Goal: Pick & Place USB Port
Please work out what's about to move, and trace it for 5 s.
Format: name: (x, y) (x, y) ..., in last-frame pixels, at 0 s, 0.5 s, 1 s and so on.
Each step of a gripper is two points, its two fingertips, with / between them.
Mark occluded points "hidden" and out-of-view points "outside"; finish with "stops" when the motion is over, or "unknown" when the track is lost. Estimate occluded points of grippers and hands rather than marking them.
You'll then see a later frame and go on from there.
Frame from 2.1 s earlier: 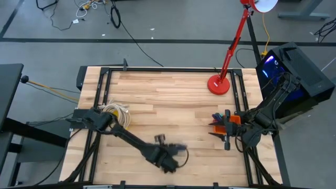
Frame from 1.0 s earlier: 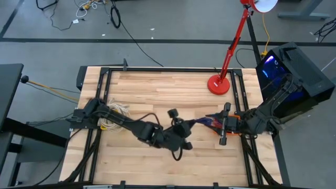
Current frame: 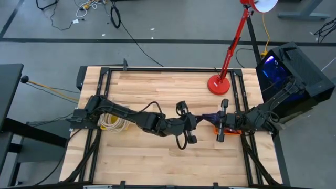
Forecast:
purple coiled USB cable: (209, 117) (212, 111) (218, 107) (220, 112) (223, 117) (224, 121) stops
robot's left gripper: (203, 117)/(203, 119) (201, 112)/(203, 119) (184, 106)/(187, 112) (179, 107)/(181, 114) (179, 109)/(182, 115) (179, 110)/(182, 116) (179, 110)/(182, 116) (179, 110)/(182, 116) (146, 88)/(151, 94) (121, 87)/(126, 94) (119, 90)/(124, 95)
robot's right gripper: (202, 116)/(202, 116) (205, 109)/(205, 109) (216, 107)/(216, 107) (228, 112)/(228, 112) (231, 118)/(231, 117) (229, 123)/(229, 122) (228, 124)/(229, 122) (223, 121)/(223, 120) (218, 115)/(218, 112) (230, 102)/(230, 99) (229, 102)/(229, 99)

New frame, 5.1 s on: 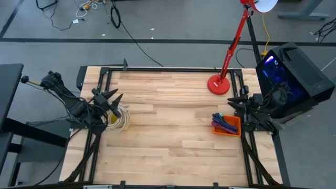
robot's left gripper: (119, 89)/(123, 94) (120, 93)/(125, 97) (124, 101)/(128, 104) (125, 102)/(129, 106) (125, 103)/(129, 107) (125, 102)/(128, 105) (124, 97)/(127, 99) (122, 93)/(125, 94) (118, 87)/(120, 87) (113, 83)/(115, 82) (109, 80)/(111, 78)
robot's right gripper: (228, 102)/(228, 100) (219, 115)/(218, 112) (216, 117)/(216, 115) (216, 118)/(215, 116) (216, 118)/(215, 116) (216, 117)/(216, 115) (215, 113)/(215, 111) (215, 113)/(215, 110) (215, 112)/(215, 109) (215, 102)/(215, 100) (217, 92)/(219, 90)

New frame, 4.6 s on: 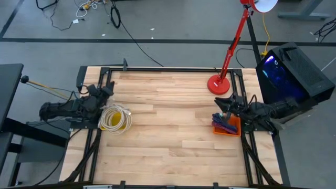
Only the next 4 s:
robot's left gripper: (112, 82)/(115, 81) (109, 80)/(111, 78) (109, 80)/(111, 78) (113, 81)/(117, 82) (128, 97)/(128, 103) (128, 100)/(129, 105) stops
robot's right gripper: (215, 100)/(216, 98) (217, 92)/(219, 90) stops

